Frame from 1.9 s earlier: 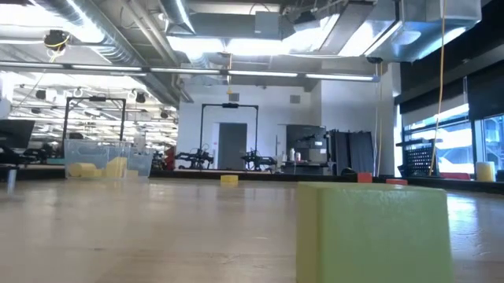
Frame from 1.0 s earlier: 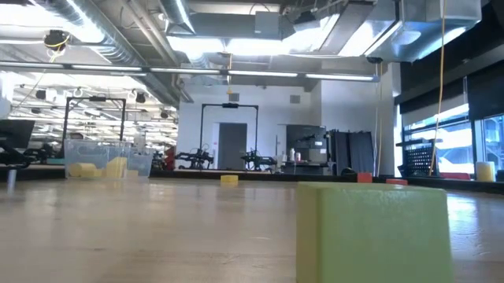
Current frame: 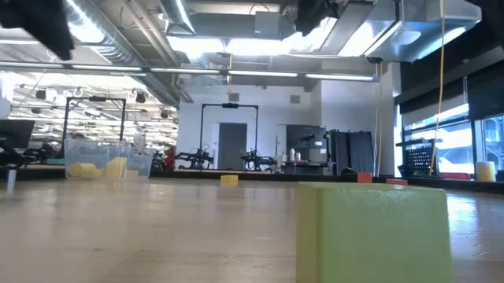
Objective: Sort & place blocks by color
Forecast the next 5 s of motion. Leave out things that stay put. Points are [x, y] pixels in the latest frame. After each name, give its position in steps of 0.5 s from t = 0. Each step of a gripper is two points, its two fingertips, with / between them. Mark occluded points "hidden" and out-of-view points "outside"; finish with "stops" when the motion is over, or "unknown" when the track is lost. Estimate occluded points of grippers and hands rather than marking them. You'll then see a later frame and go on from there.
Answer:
robot's left gripper: [66, 56]/[68, 50] [122, 57]/[123, 55] [154, 73]/[158, 73] [177, 77]/[180, 77] [172, 81]/[174, 81] [171, 82]/[173, 81] [172, 81]/[174, 81] [172, 81]/[173, 81] [170, 82]/[171, 82] stops
robot's right gripper: [299, 33]/[303, 38] [317, 88]/[325, 89] [339, 126]/[340, 126] [346, 141]/[352, 140] [349, 156]/[364, 155] [356, 167]/[372, 167] [356, 172]/[372, 172] [356, 172]/[371, 172] [352, 174]/[367, 174] [348, 174]/[364, 174] [347, 173]/[362, 173]

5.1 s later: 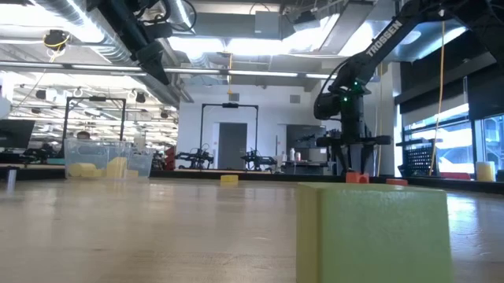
red block: [358, 178] [362, 178] [363, 178] [364, 178] [364, 178] [364, 178] [364, 178] [364, 178] [364, 178] [350, 178] [331, 178]
robot's left gripper: [167, 83]/[169, 83] [167, 83]/[168, 83] [169, 82]/[170, 83] [169, 82]/[170, 83] [169, 82]/[170, 83] [172, 81]/[173, 81] [174, 94]/[175, 94] [176, 102]/[177, 101] stops
robot's right gripper: [348, 173]/[362, 173] [355, 175]/[369, 175] [354, 176]/[369, 175] [331, 174]/[345, 176] [321, 169]/[335, 172] [329, 149]/[343, 152] [349, 151]/[359, 152] [363, 163]/[370, 164] [366, 173]/[372, 172] [353, 173]/[357, 173] [334, 173]/[337, 173]

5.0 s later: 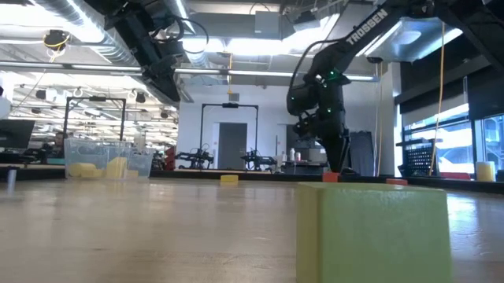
robot's left gripper: [178, 100]/[179, 100] [178, 100]/[179, 100] [189, 92]/[188, 91] [194, 86]/[192, 85] stops
robot's right gripper: [334, 173]/[337, 173] [308, 137]/[323, 138] [311, 162]/[327, 163] [299, 163]/[315, 166] [293, 153]/[308, 156] [319, 152]/[335, 150] [323, 173]/[340, 170] [328, 185]/[345, 181] [328, 186]/[345, 182] [327, 186]/[340, 183] [326, 186]/[339, 184]

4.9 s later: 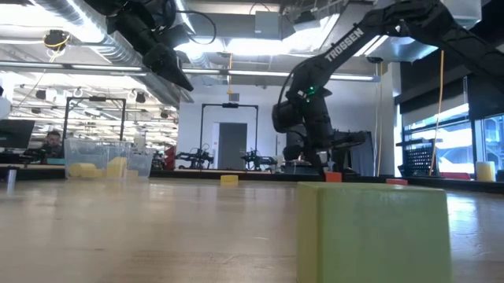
red block: [333, 178] [324, 164] [316, 120] hidden hidden hidden hidden hidden hidden hidden hidden
robot's left gripper: [193, 88]/[192, 88] [193, 88]/[192, 88] [197, 81]/[196, 79] [197, 82]/[195, 81] [199, 76]/[197, 74] [212, 63]/[211, 60] [217, 60]/[216, 57] [218, 59]/[217, 56] [215, 69]/[215, 67] [205, 80]/[208, 79] [206, 80]/[208, 78]
robot's right gripper: [327, 186]/[339, 184] [317, 168]/[328, 169] [308, 123]/[317, 129] [310, 50]/[321, 63] outside outside outside outside [490, 24]/outside [347, 47]/[369, 58] [372, 105]/[394, 103]

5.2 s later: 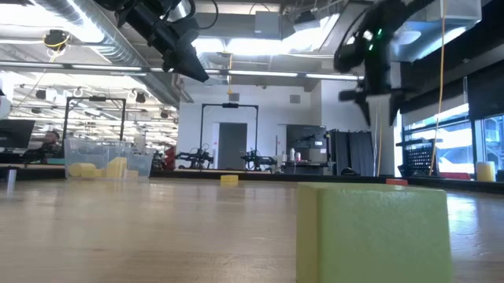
robot's left gripper: [206, 80]/[208, 78] [206, 79]/[208, 78] [206, 79]/[208, 78] [206, 80]/[208, 78] [206, 79]/[208, 78] [206, 79]/[207, 79] [206, 79]/[207, 79] [206, 80]/[207, 79] [204, 81]/[205, 81] [197, 86]/[199, 86] [196, 86]/[197, 86]
robot's right gripper: [369, 127]/[389, 126] [376, 168]/[396, 163] [373, 177]/[392, 174] [374, 178]/[394, 176] [370, 175]/[391, 175] [377, 170]/[395, 166] [388, 172]/[399, 168] [374, 175]/[384, 173] [357, 163]/[372, 164] [366, 154]/[384, 151] [362, 152]/[380, 152]

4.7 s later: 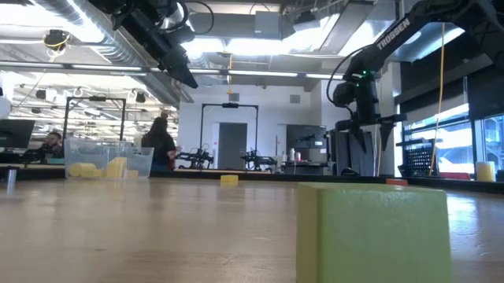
robot's left gripper: [196, 86]/[198, 86] [196, 86]/[197, 86] [198, 84]/[200, 84] [199, 93]/[201, 92] [215, 119]/[219, 118] [215, 149]/[220, 147] [220, 148]/[225, 145] [221, 148]/[227, 145] [222, 148]/[227, 146] [224, 148]/[229, 146] [223, 151]/[231, 148]
robot's right gripper: [366, 153]/[383, 150] [366, 153]/[385, 153] [362, 157]/[380, 160] [338, 152]/[355, 157] [304, 131]/[315, 136] [280, 81]/[287, 87] [285, 47]/[289, 57] [304, 40]/[307, 49] [310, 60]/[314, 70] stops

